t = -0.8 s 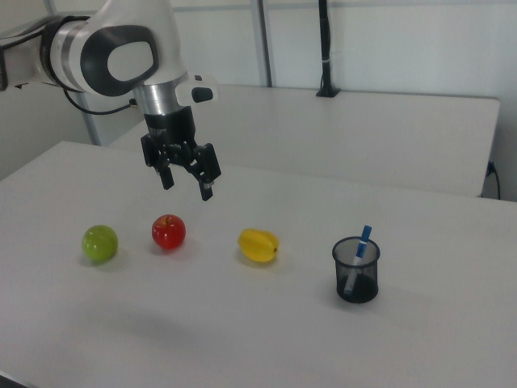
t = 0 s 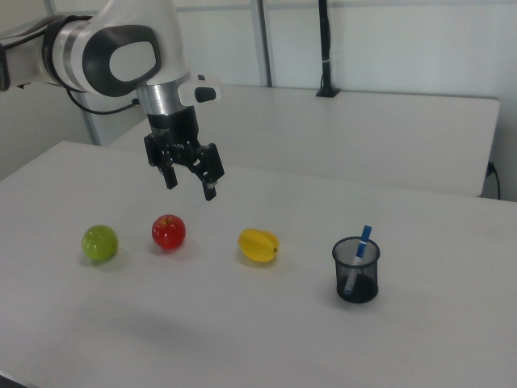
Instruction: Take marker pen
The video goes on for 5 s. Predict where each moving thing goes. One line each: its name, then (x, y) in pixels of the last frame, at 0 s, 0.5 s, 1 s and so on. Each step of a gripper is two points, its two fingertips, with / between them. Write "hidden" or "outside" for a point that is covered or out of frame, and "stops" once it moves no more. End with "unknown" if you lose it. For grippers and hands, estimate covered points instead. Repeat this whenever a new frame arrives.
blue and white marker pen: (358, 260) (358, 260) (358, 260) (358, 260) (358, 260) (358, 260) (359, 259) (363, 250) (368, 241) (366, 221) (353, 180)
gripper: (211, 197)/(176, 187) (227, 192)/(192, 182) (270, 185)/(236, 174) (339, 194)/(304, 180) (369, 208)/(336, 191) (387, 238)/(356, 219) (385, 243)/(363, 229) (382, 238)/(374, 233) (383, 232)/(377, 228) (391, 192)/(385, 189) (376, 140)/(369, 137)

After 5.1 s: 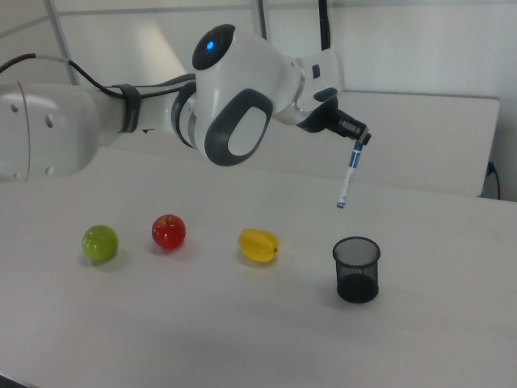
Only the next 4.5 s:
blue and white marker pen: (351, 172) (293, 188) (236, 204) (211, 226) (194, 249) (181, 269) (183, 277) (184, 282) stops
gripper: (365, 139)/(359, 136) (306, 146)/(300, 143) (258, 174)/(252, 171) (222, 201)/(216, 198) (212, 223)/(207, 221) (203, 253)/(197, 251) (204, 261)/(199, 259) (212, 263)/(195, 257) (223, 244)/(196, 234) (223, 209)/(195, 196)

